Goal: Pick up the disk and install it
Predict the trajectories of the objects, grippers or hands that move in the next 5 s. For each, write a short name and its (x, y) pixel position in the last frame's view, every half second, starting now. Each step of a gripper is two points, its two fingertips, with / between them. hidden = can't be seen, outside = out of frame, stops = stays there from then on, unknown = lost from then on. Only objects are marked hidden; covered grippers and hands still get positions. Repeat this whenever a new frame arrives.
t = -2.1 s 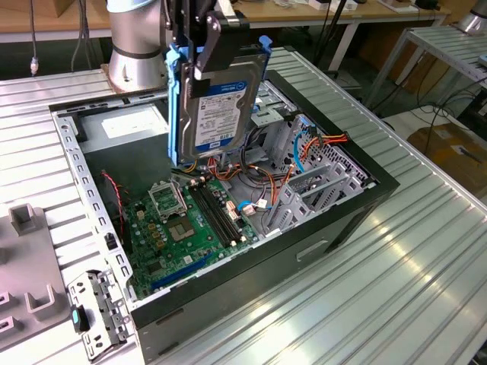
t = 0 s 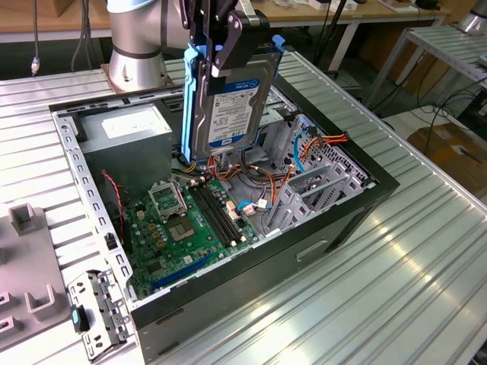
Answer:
hard disk in blue caddy: (228, 103) (229, 102) (230, 102) (231, 102) (233, 103) (237, 105) (249, 109) (260, 110) (271, 110) (278, 117) (285, 122)
gripper: (204, 79)/(215, 93) (205, 79)/(216, 92) (206, 78)/(217, 92) (207, 78)/(218, 92) (208, 78)/(219, 92) (212, 83)/(223, 97) (223, 89)/(235, 103) (240, 87)/(252, 101) (252, 87)/(264, 100) (259, 95)/(272, 109) (268, 100)/(280, 114)

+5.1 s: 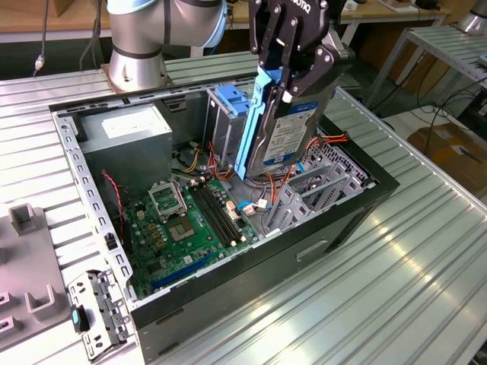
hard disk in blue caddy: (286, 123) (299, 122) (309, 125) (318, 130) (326, 131) (332, 133) (336, 134) (336, 136) (335, 138) stops
gripper: (270, 100)/(282, 114) (284, 98)/(297, 112) (294, 102)/(308, 116) (304, 108)/(318, 122) (315, 109)/(329, 123) (326, 111)/(339, 124) (325, 113)/(339, 126) (325, 116)/(339, 129) (324, 118)/(338, 131) stops

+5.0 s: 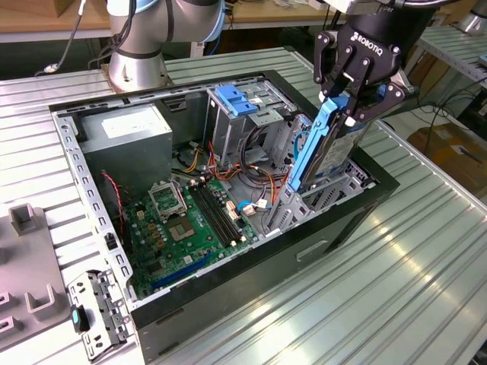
hard disk in blue caddy: (335, 141) (335, 141) (335, 141) (335, 141) (318, 174) (305, 200) stops
gripper: (324, 120)/(338, 133) (324, 120)/(338, 133) (324, 120)/(338, 133) (324, 121)/(338, 133) (319, 122)/(339, 141) (315, 129)/(335, 148) (316, 140)/(326, 150) (318, 150)/(319, 151) (315, 156)/(315, 156) stops

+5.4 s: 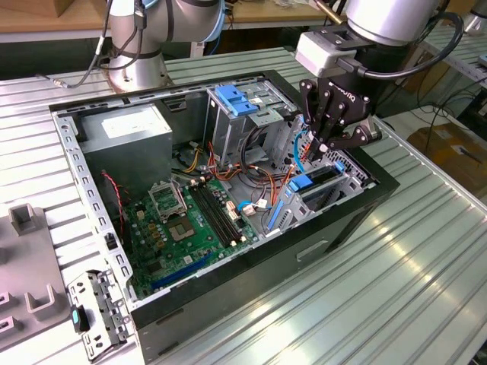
gripper: (315, 156)/(315, 156) (316, 155)/(316, 155) (323, 153)/(323, 153) (324, 153)/(324, 153) (325, 152)/(325, 152) (326, 152)/(326, 152) (327, 151)/(327, 152) (328, 151)/(328, 151) stops

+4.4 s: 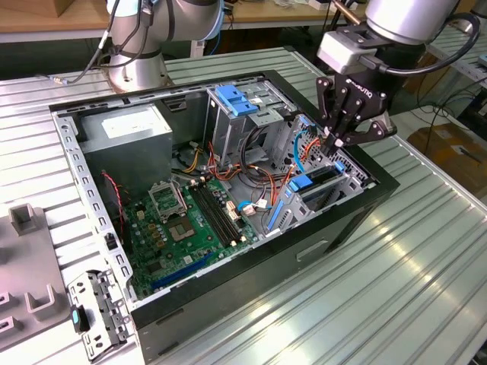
gripper: (329, 150)/(330, 151) (330, 150)/(331, 150) (331, 150)/(332, 150) (332, 149)/(332, 150) (333, 149)/(333, 149) (334, 149)/(334, 149) (335, 148)/(335, 148) (336, 148)/(336, 148) (337, 147)/(337, 148) (338, 147)/(338, 147) (341, 146)/(341, 146)

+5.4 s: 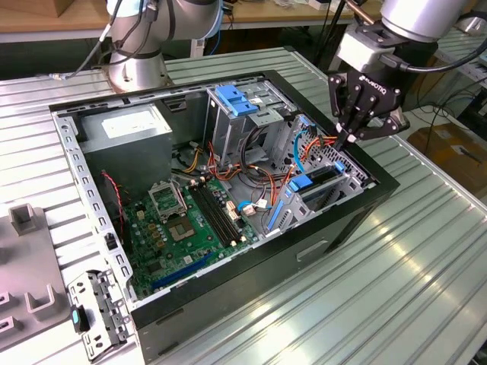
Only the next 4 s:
gripper: (341, 145)/(342, 145) (346, 138)/(346, 138) (351, 134)/(351, 135) (353, 133)/(353, 133) (354, 132)/(354, 132) (357, 130)/(357, 130) stops

